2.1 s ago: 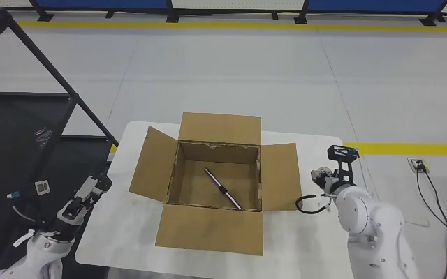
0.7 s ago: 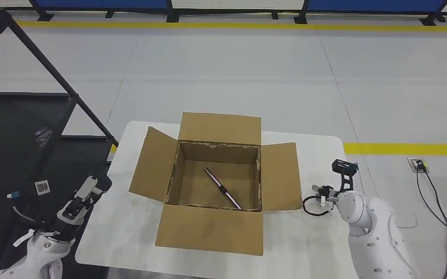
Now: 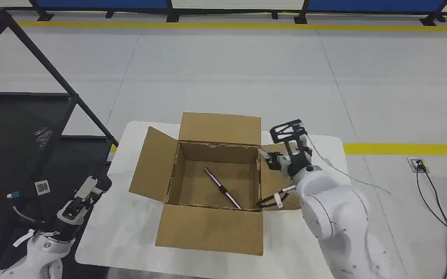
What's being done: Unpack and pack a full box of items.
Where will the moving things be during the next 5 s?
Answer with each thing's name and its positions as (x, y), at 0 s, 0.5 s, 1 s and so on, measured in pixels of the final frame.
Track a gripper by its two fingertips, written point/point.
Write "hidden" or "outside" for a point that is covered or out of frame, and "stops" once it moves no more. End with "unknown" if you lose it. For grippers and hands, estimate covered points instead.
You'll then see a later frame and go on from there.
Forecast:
metal rod with black band: (223, 189) (223, 189) (223, 189) (223, 189) (223, 189) (223, 190) (233, 180) (243, 169) (269, 176) (306, 195) (308, 204)
robot's right gripper: (255, 152)/(300, 137) (197, 183)/(226, 153) (208, 193)/(235, 171) (215, 193)/(229, 181) (216, 193)/(226, 184) (219, 186)/(219, 186) (205, 175)/(206, 174) (222, 164)/(223, 164) (289, 167)/(290, 166) (314, 193)/(315, 193) (306, 201)/(307, 201)

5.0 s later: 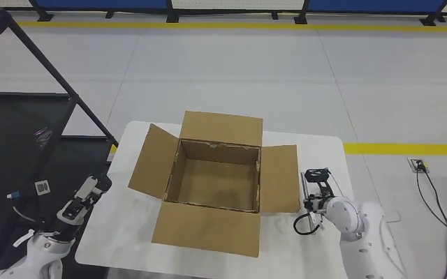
cardboard box: (214, 181) (214, 181) (214, 181) (213, 181) (210, 180) (207, 179) stops
robot's right gripper: (306, 201)/(307, 201) (304, 203)/(307, 203) (298, 191)/(316, 191) (290, 172)/(325, 170) (284, 165)/(313, 162) (269, 169)/(295, 165) (256, 162)/(282, 158) (277, 173)/(309, 166) (294, 193)/(334, 187) (308, 194)/(347, 193) (293, 212)/(326, 210)

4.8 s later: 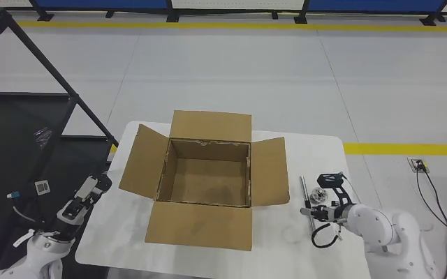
metal rod with black band: (308, 205) (308, 205) (308, 205) (308, 205) (308, 205) (308, 205) (308, 204) (302, 197) (271, 185) (240, 172) (216, 164)
round silver metal part: (318, 196) (318, 196) (320, 195) (321, 193) (321, 192) hidden hidden hidden hidden hidden (323, 188)
robot's left gripper: (104, 175)/(91, 180) (104, 175)/(91, 180) (104, 175)/(91, 180) (104, 175)/(91, 180) (104, 175)/(91, 180) (104, 175)/(91, 180) (104, 175)/(91, 180) (104, 175)/(91, 180) (104, 175)/(91, 180) (95, 177)/(81, 179) (85, 177)/(68, 177)
robot's right gripper: (299, 211)/(335, 209) (288, 206)/(318, 206) (288, 201)/(319, 203) (296, 204)/(311, 203) (298, 205)/(315, 204) (301, 204)/(311, 203) (303, 204)/(309, 204) (309, 194)/(310, 194) (313, 154)/(314, 154) (252, 134)/(253, 134) (208, 165)/(209, 165)

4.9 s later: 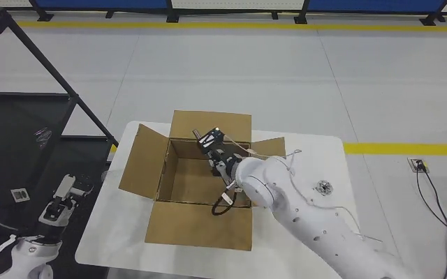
metal rod with black band: (216, 163) (216, 171) (216, 180) (217, 186) stops
round silver metal part: (323, 188) (323, 188) (323, 188) (323, 188) (323, 188) (323, 188) (323, 188) hidden hidden (320, 185) (306, 170)
robot's right gripper: (212, 160)/(213, 159) (206, 178)/(207, 177) (210, 181)/(211, 180) (215, 186)/(216, 185) (209, 187)/(220, 178) (197, 179)/(210, 168) (188, 177)/(210, 155) (225, 169)/(261, 147) (306, 156)/(348, 161) (309, 183)/(348, 190) (309, 186)/(341, 192)

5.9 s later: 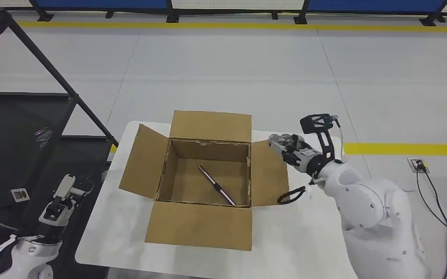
round silver metal part: (280, 142) (226, 169) (223, 174) hidden hidden hidden (225, 173) stops
robot's left gripper: (85, 177)/(68, 177) (85, 177)/(68, 177) (85, 177)/(68, 177) (85, 177)/(68, 177) (85, 177)/(68, 177) (96, 178)/(88, 174) (120, 175)/(120, 170) (143, 173)/(147, 172) (166, 176)/(174, 175) (172, 178)/(182, 177) (172, 178)/(183, 174)
robot's right gripper: (272, 143)/(287, 141) (211, 176)/(225, 168) (215, 177)/(228, 170) (215, 177)/(231, 169) (208, 179)/(236, 165) (192, 169)/(226, 154) (203, 175)/(238, 161) (267, 155)/(286, 155) (281, 162)/(293, 168) (266, 169)/(266, 169) (228, 177)/(238, 169)

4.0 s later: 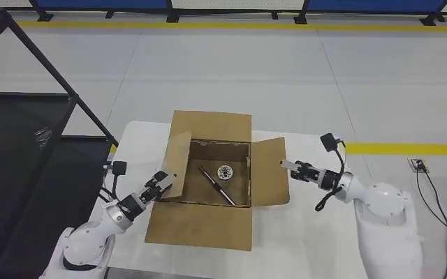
cardboard box: (211, 180) (207, 180) (204, 181) (204, 181) (204, 181) (204, 181) (204, 181) (204, 179) (204, 176) stops
robot's left gripper: (166, 176)/(174, 175) (172, 178)/(182, 177) (172, 178)/(183, 174) (172, 179)/(184, 174) (166, 175)/(175, 172) (128, 187)/(130, 183) (147, 222)/(150, 223) (155, 233)/(154, 238) (158, 227)/(152, 230) (156, 209)/(150, 208) (156, 189)/(154, 185)
robot's right gripper: (281, 162)/(293, 168) (266, 169)/(266, 169) (228, 177)/(238, 169) (213, 179)/(234, 167) (212, 177)/(234, 163) (216, 170)/(237, 158) (236, 137)/(255, 139) (242, 123)/(262, 131) (237, 122)/(251, 134) (251, 116)/(252, 130) (254, 116)/(250, 124)

